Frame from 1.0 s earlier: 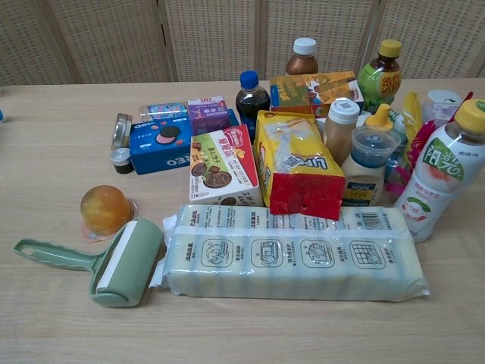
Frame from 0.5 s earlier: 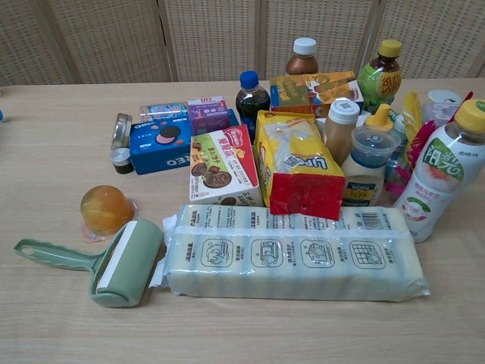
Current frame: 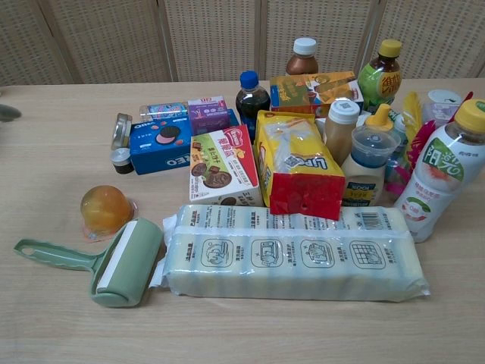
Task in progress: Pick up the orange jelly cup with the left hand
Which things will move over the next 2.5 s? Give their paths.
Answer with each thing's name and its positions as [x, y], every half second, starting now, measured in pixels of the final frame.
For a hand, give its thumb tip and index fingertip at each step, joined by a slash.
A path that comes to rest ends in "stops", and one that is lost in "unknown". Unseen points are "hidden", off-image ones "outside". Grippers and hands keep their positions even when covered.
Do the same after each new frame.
orange jelly cup: [107, 212] [107, 212] [110, 209] [113, 202] [109, 171] [82, 71]
left robot hand: [0, 186]/[20, 115] [74, 221]/[108, 144] [101, 231]/[123, 182] [109, 225]/[128, 182] [107, 195]/[123, 152] [85, 98]/[96, 55]

